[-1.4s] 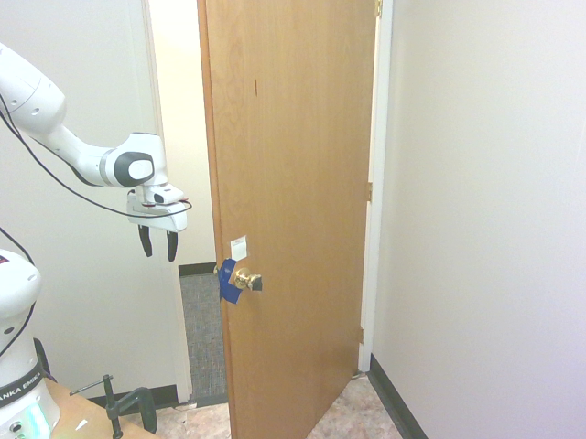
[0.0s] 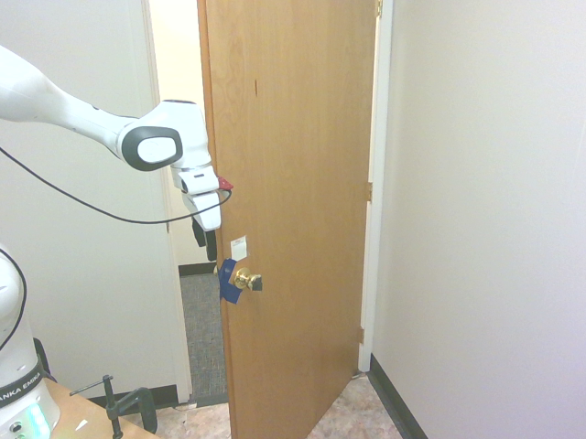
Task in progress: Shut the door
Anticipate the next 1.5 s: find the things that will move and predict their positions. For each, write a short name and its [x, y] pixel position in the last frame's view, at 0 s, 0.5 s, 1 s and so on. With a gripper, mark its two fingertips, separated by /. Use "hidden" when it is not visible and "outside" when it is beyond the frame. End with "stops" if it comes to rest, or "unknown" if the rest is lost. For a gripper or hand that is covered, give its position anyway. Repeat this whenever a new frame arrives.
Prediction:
wooden door: [289, 201] [289, 201] [277, 199] [268, 193]
robot gripper: [202, 246]/[212, 261] [234, 253]/[244, 268] [224, 229]/[238, 238] [187, 205]/[204, 208]

